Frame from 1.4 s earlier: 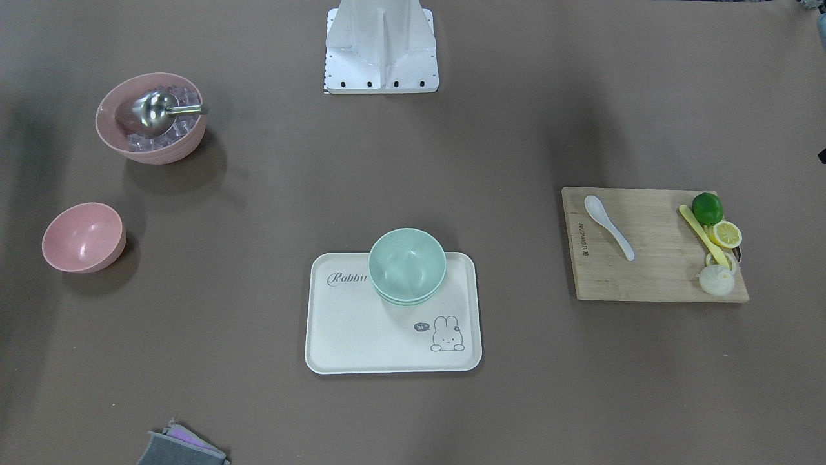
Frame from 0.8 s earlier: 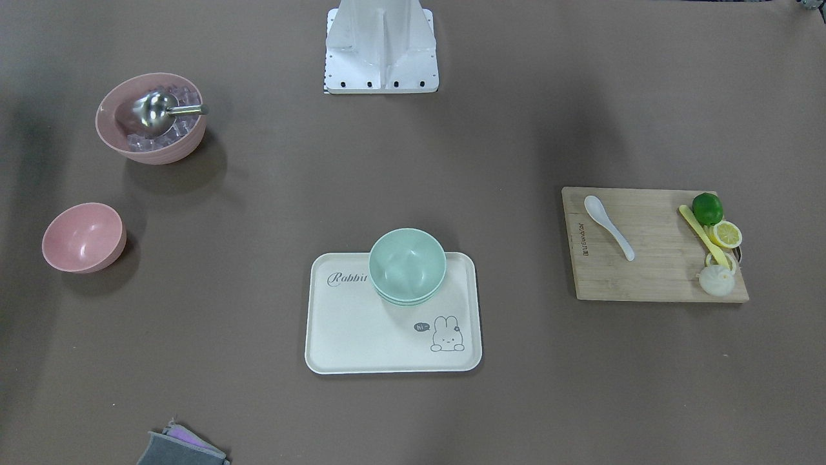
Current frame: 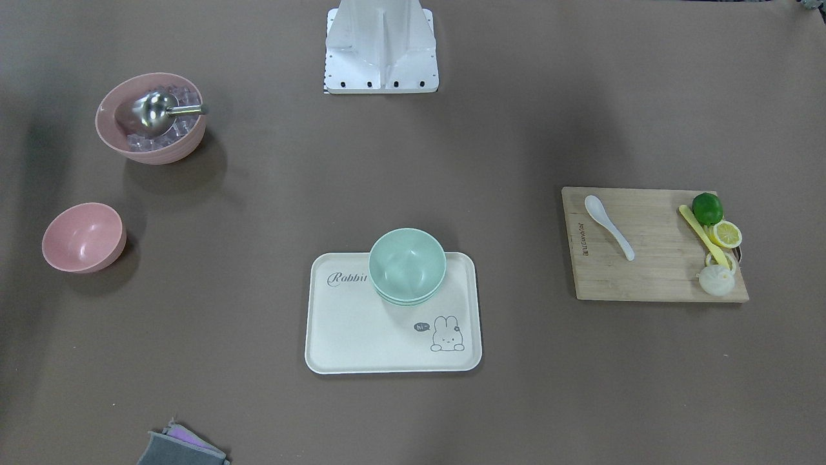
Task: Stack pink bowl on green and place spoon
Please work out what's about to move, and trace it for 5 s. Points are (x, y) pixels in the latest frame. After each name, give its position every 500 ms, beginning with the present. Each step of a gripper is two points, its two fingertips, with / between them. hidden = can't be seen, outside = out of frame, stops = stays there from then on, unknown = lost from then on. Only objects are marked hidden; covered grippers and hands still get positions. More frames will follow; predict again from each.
small pink bowl: (84, 238) (84, 238) (84, 238) (87, 239) (131, 238) (238, 233) (346, 228) (393, 234) (402, 246) (410, 257) (409, 258)
white soup spoon: (608, 226) (608, 226) (608, 226) (608, 226) (608, 226) (608, 226) (608, 226) (603, 225) (596, 223) (584, 223) (529, 241)
robot's left gripper: outside outside outside/(824, 164) outside/(814, 171) (821, 192)/(774, 189) (733, 228)/(691, 229) (666, 244)/(634, 251) (632, 238)/(608, 245) (615, 239)/(609, 241) (586, 237)/(584, 238) (519, 258)/(517, 259)
robot's right gripper: outside (24, 219)/outside (61, 235)/(16, 243) (63, 243)/(44, 246) (74, 244)/(71, 245) (178, 238)/(176, 238) (326, 224)/(324, 223) (375, 234)/(372, 234) (382, 244)/(379, 244) (376, 252)/(372, 252) (357, 244)/(314, 242)

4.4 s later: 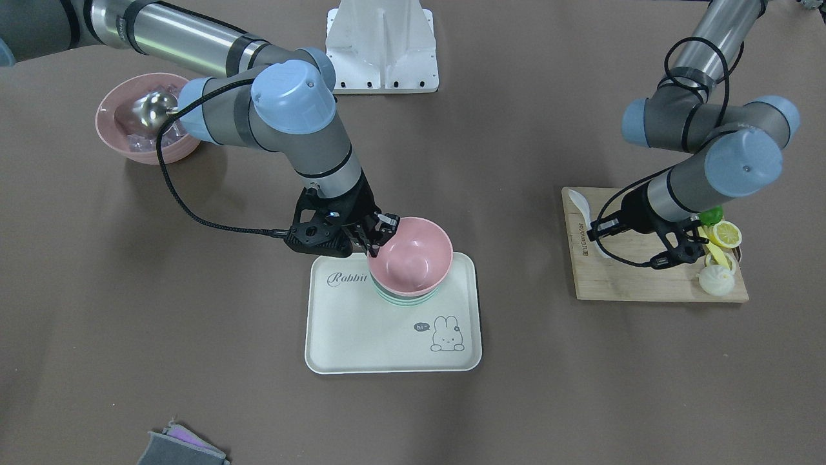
white soup spoon: (590, 221) (535, 239) (480, 256) (425, 274) stops
robot's left gripper: (592, 236)/(590, 237) (527, 254)/(525, 255) (466, 281)/(463, 281) (444, 274)/(429, 276) (584, 263)/(542, 266) (776, 247)/(726, 233) outside outside outside outside outside
robot's right gripper: (376, 252)/(373, 252) (366, 244)/(327, 242) (245, 249)/(196, 250) (200, 256)/(153, 255) (109, 271)/(59, 273) outside outside outside outside stops

